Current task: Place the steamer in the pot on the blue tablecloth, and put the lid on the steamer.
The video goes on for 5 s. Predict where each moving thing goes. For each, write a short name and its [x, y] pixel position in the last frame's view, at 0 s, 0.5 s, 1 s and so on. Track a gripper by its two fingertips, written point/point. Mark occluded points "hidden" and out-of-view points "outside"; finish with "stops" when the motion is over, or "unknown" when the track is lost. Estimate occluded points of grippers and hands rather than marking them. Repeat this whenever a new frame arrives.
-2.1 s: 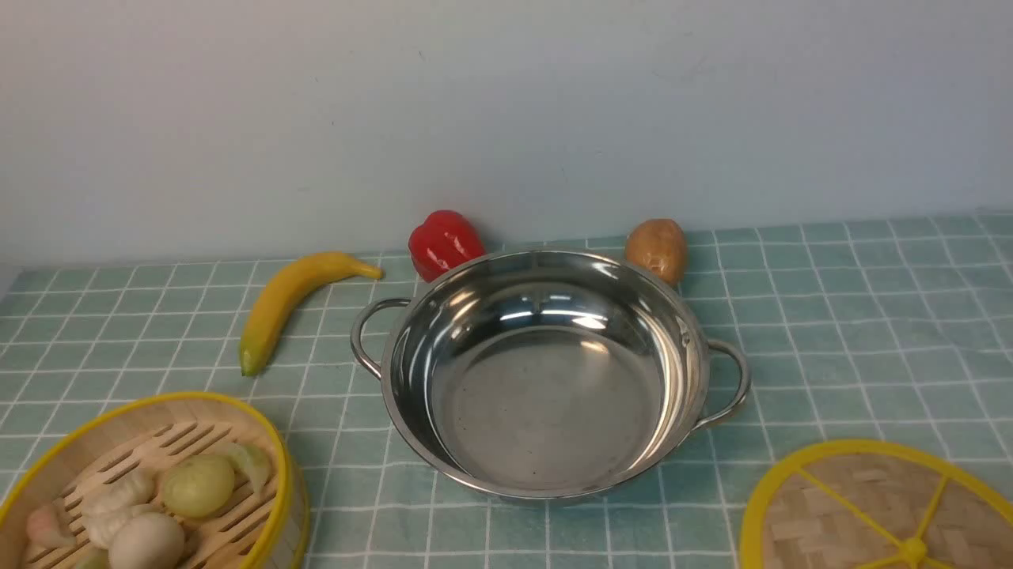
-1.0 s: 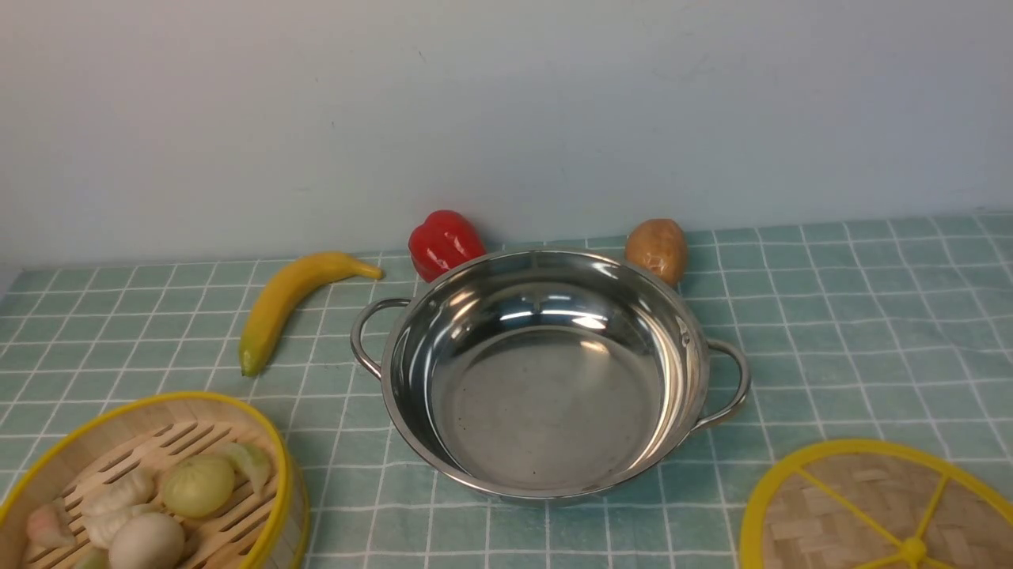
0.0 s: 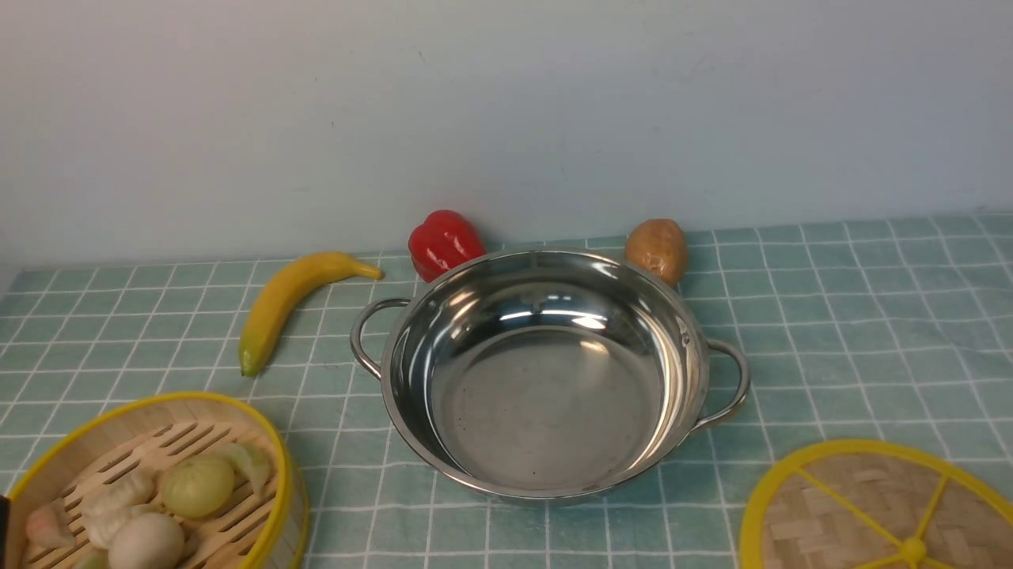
yellow-rimmed bamboo steamer with dumplings: [147, 509] [147, 509] [147, 509] [147, 509] [147, 509] [147, 509] [147, 509] [146, 510] [142, 506] [136, 480] [178, 371]
robot's left gripper: outside outside/[18, 453] [162, 506]/[197, 512] [222, 528]/[253, 528] [241, 520]/[285, 518] [268, 526]/[311, 528] [273, 529]/[298, 530] [265, 548]/[297, 550] [277, 551]/[283, 552] [249, 509]/[253, 509] [256, 387]/[261, 390]

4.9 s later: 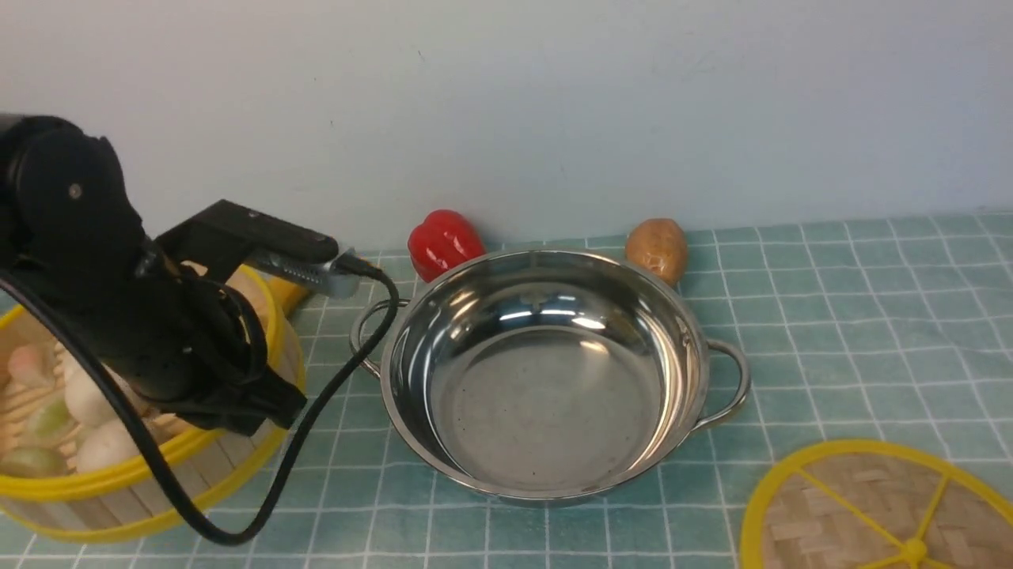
yellow-rimmed bamboo steamer with dumplings: [136, 401] [344, 251] [511, 296] [532, 339] [540, 355] [542, 373] stops
robot's left gripper: [243, 415]/[248, 418] [414, 316]/[418, 321] [546, 376]/[547, 381] [573, 419]/[575, 423] [583, 433]/[585, 437] [581, 442]/[584, 448] [567, 407]/[586, 457] [440, 161]/[476, 204] [397, 104]/[419, 124] [143, 171]/[176, 182] outside/[3, 544]

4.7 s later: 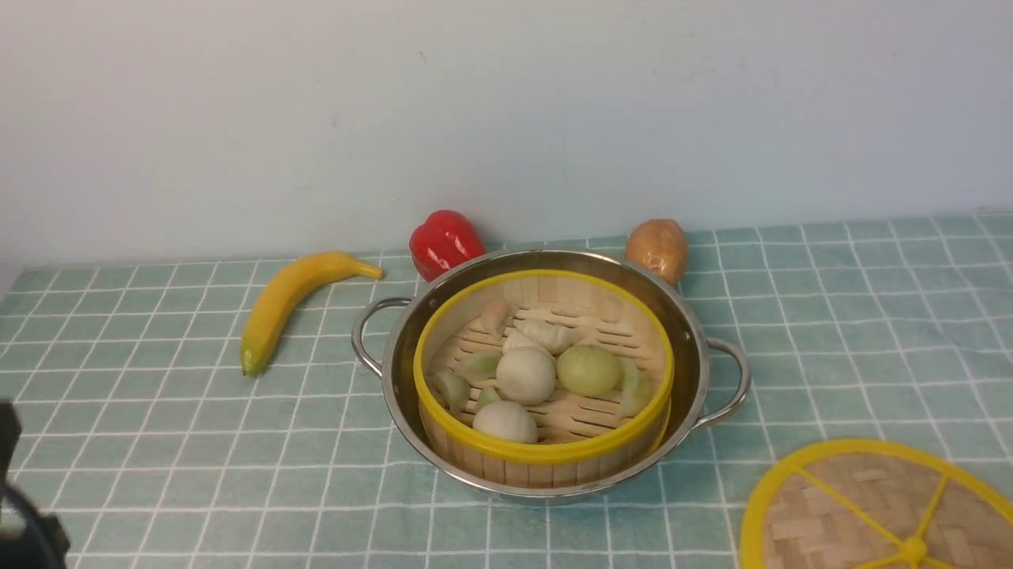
woven bamboo lid with yellow spokes: [909, 556] [909, 556] [909, 556] [909, 556] [909, 556] [909, 556] [909, 556] [909, 556] [908, 556] [906, 556] [902, 526]
robot's left gripper: outside/[20, 403] outside outside stops
robot's right gripper: outside outside outside outside outside outside outside [966, 515]/[1001, 507] [915, 554]/[949, 537] [907, 562]/[939, 546] [901, 551]/[920, 543]

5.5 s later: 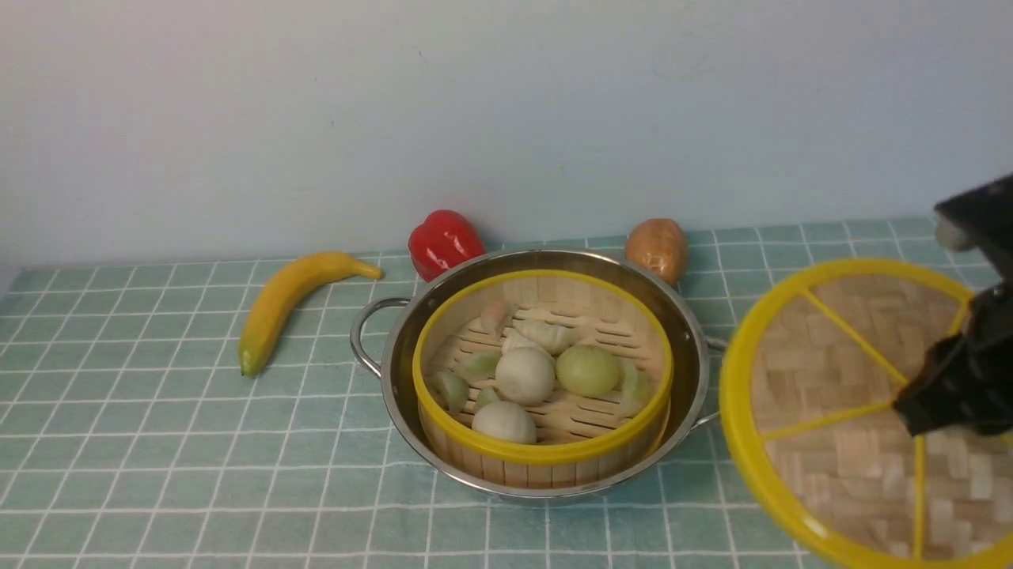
woven bamboo lid with yellow spokes: [890, 417] [663, 300] [564, 320] [562, 313] [565, 321] [552, 327] [554, 326] [556, 322] [558, 313] stops
robot's right gripper: [919, 407]/[940, 398] [711, 284]/[727, 275] [594, 298]/[607, 286] [587, 290]/[599, 278] [588, 304]/[601, 293] [574, 311]/[586, 299] [576, 309]/[587, 296] [577, 307]/[589, 294] [581, 293]/[592, 280] stops

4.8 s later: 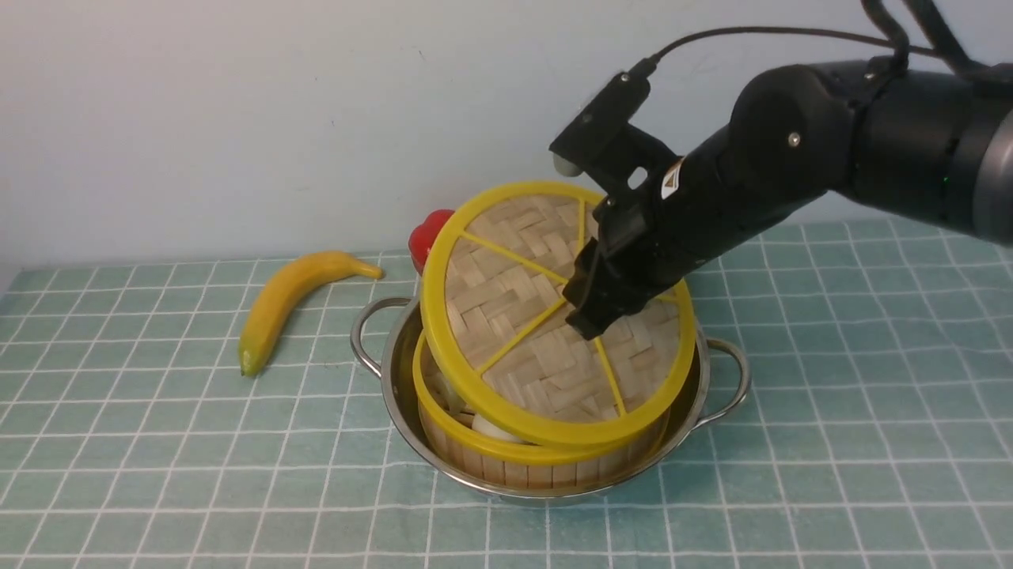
woven bamboo lid with yellow spokes: [559, 315] [557, 315] [556, 315] [556, 319] [557, 330] [556, 336] [549, 333] [546, 342] [546, 345] [526, 302] [532, 298]
robot's right gripper: [578, 296]/[590, 282] [575, 293]/[587, 280] [575, 299]/[586, 286] [571, 295]/[583, 282] [570, 303]/[581, 289] [572, 311]/[583, 297] [557, 310]/[566, 294] [553, 307]/[562, 292] [551, 319]/[559, 303] [540, 283]/[548, 266] [544, 276]/[552, 259]

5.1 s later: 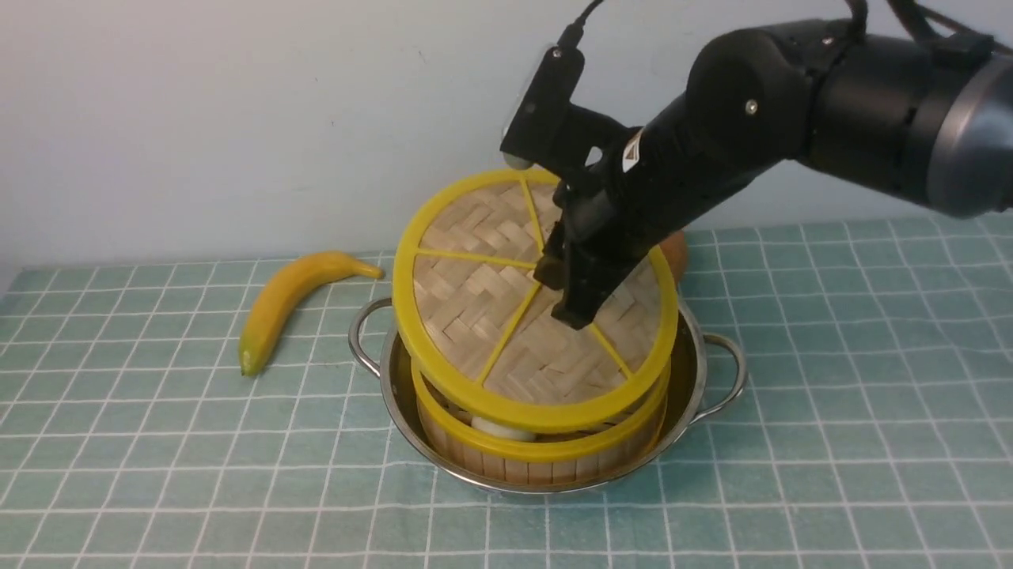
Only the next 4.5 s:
woven bamboo lid with yellow spokes: [535, 300] [546, 335] [543, 337] [543, 348] stops
robot's right gripper: [548, 275]/[556, 258] [551, 307]/[558, 290] [550, 303]/[557, 287] [547, 318]/[553, 302] [545, 322]/[550, 305] [542, 319]/[548, 301] [530, 311]/[544, 268] [533, 329]/[546, 286] [533, 242]/[551, 196] [610, 14]/[610, 14]

